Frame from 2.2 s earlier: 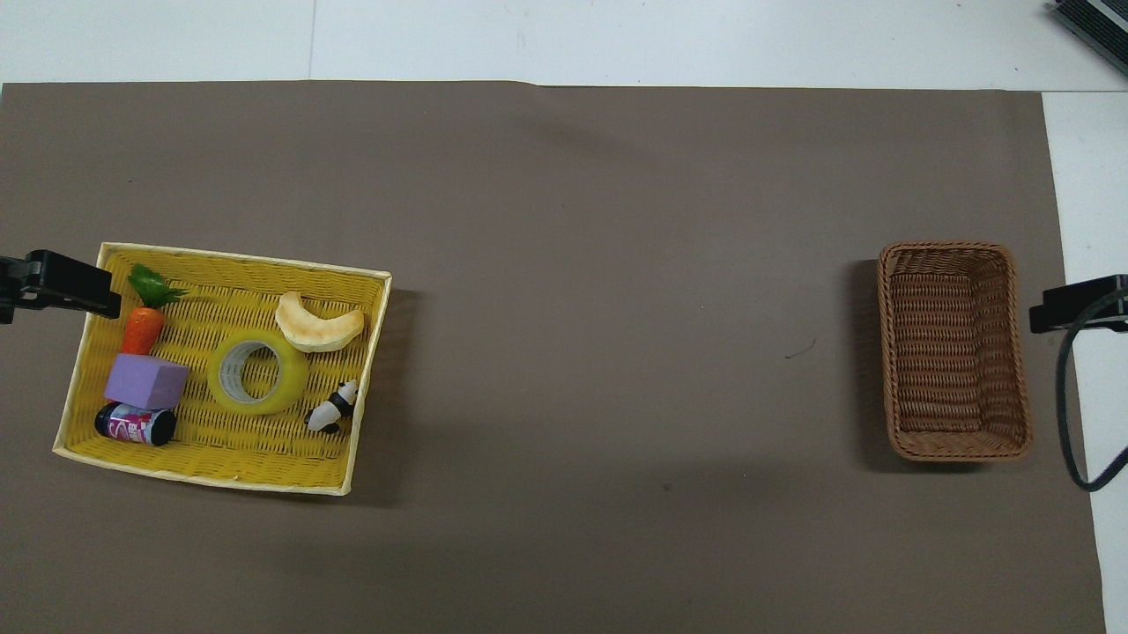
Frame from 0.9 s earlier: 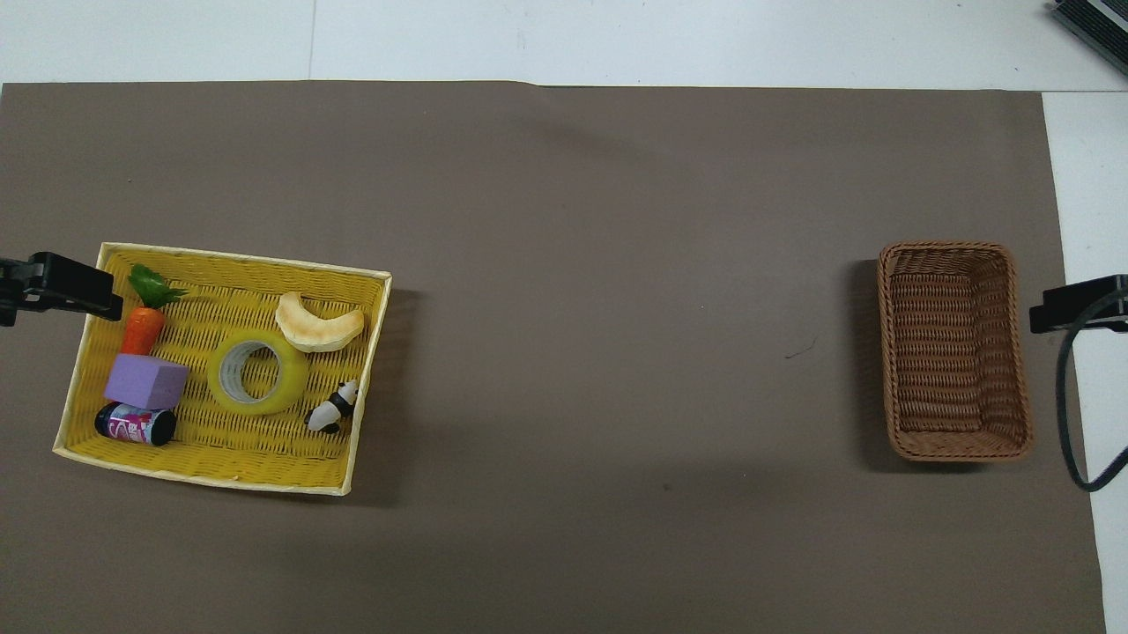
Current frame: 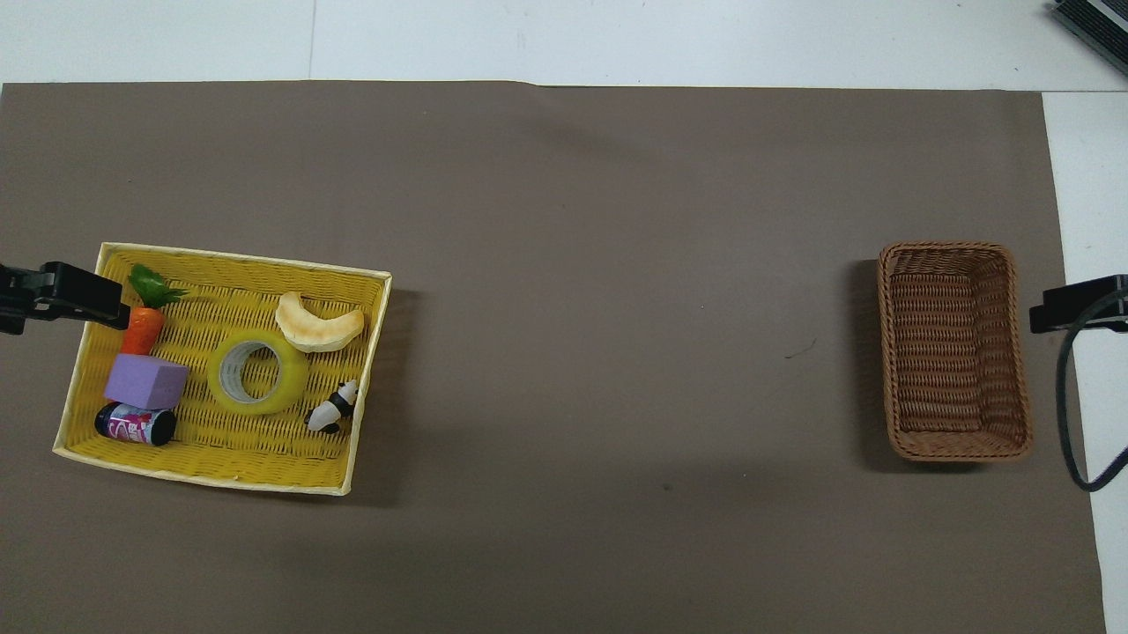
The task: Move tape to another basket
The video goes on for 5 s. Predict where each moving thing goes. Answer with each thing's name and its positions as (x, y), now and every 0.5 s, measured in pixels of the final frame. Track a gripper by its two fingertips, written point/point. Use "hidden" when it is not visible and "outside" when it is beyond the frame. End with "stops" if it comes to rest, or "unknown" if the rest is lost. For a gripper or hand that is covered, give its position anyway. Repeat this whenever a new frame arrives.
robot's left gripper: (117, 316)/(16, 322) (120, 322)/(21, 327) (127, 325)/(29, 331) (131, 326)/(34, 332) (136, 326)/(40, 331) (145, 326)/(53, 332) (172, 330)/(89, 331) (194, 350)/(121, 337) (230, 366)/(172, 343) (239, 362)/(186, 346) (234, 362)/(220, 359)

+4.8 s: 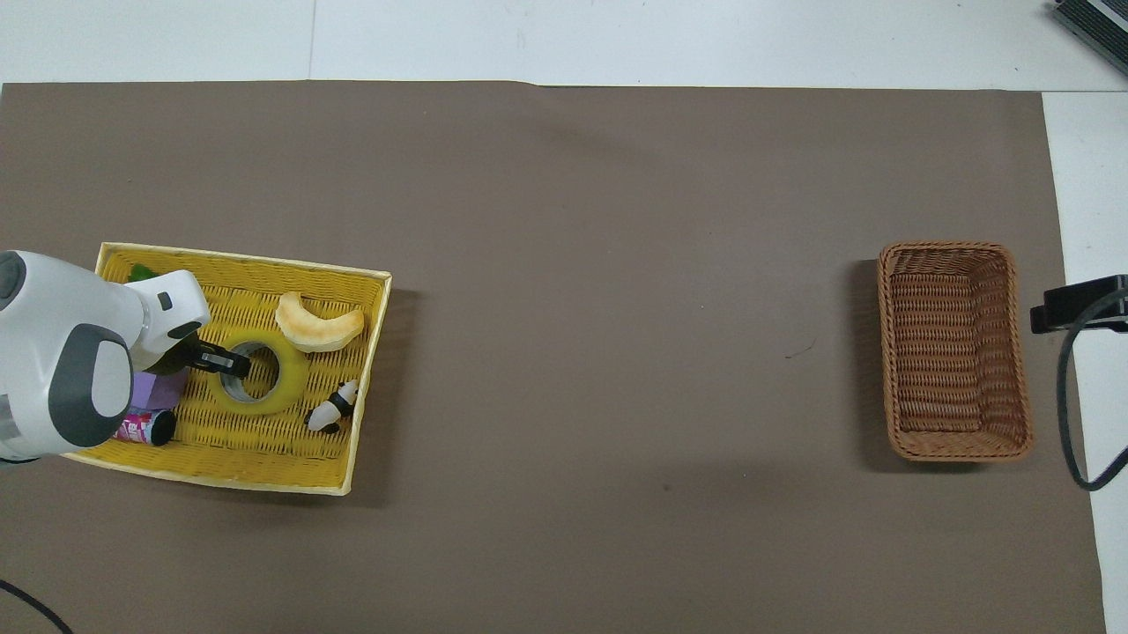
yellow tape roll: (257, 372) (250, 363) (218, 338) (187, 321) (253, 316) (395, 320) (511, 348) (595, 367) (618, 365) (623, 357) (649, 348)
robot's left gripper: (242, 365)/(211, 357) (234, 358)/(221, 355) (205, 336)/(191, 334) (157, 322)/(140, 323) (230, 329)/(213, 334) (392, 336)/(376, 343) (501, 351)/(485, 359) (582, 392)/(566, 400) (594, 379)/(578, 388) (604, 357)/(561, 383) (504, 266)/(449, 323)
robot's right gripper: outside/(1041, 321) outside/(1041, 321) outside/(1039, 321) (1115, 324)/(1008, 324) (1059, 334)/(959, 334) (864, 365)/(777, 359) (739, 372)/(670, 343) (667, 377)/(604, 347) (654, 374)/(612, 355) (643, 372)/(624, 363) (651, 362)/(650, 362)

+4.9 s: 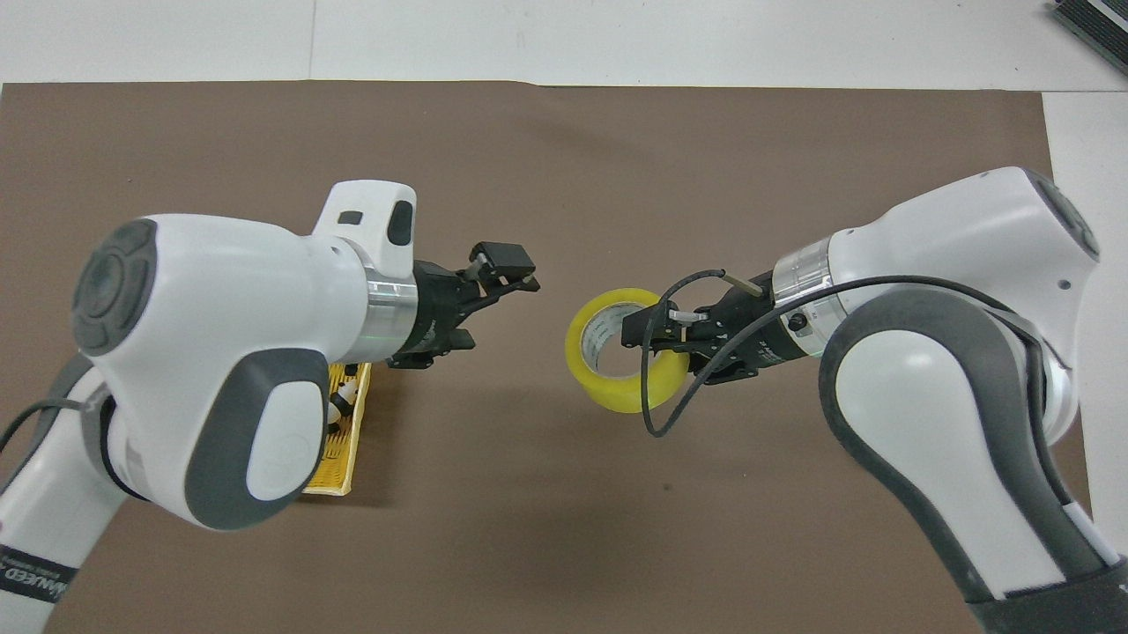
yellow tape roll: (628, 350) (781, 336) (922, 353) (942, 354) (945, 354) (947, 352) (954, 350) stops
robot's left gripper: (528, 280)/(470, 334) (366, 234)/(313, 287) (239, 267)/(162, 278) (162, 305)/(64, 302) (148, 310)/(48, 308) (139, 310)/(38, 309) (89, 308)/outside (98, 300)/outside (98, 301)/outside (80, 302)/outside (80, 302)/outside
robot's right gripper: (643, 365)/(642, 365) (783, 339)/(782, 339) (933, 355)/(932, 355) (950, 356)/(949, 356) (956, 357)/(954, 357) (965, 355)/(941, 354) (999, 328)/(947, 327) (1020, 252)/(955, 254) (996, 275)/(918, 266) (1080, 296)/(988, 282) outside/(1077, 323)

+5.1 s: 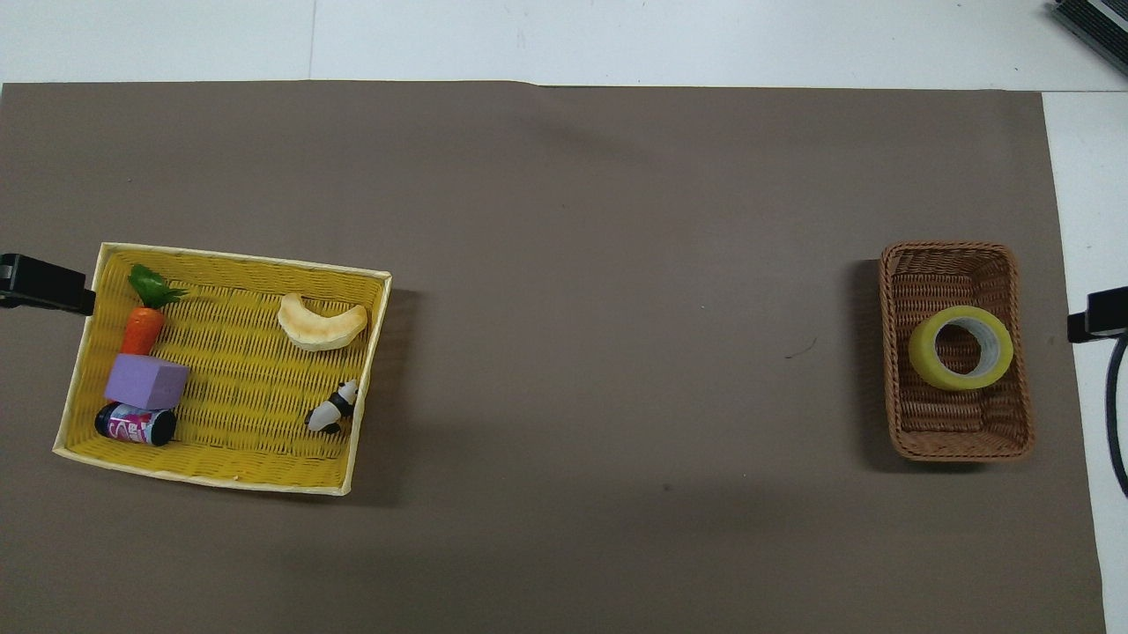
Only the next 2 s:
robot's right gripper: outside/(1080, 330) outside/(1073, 352) stops

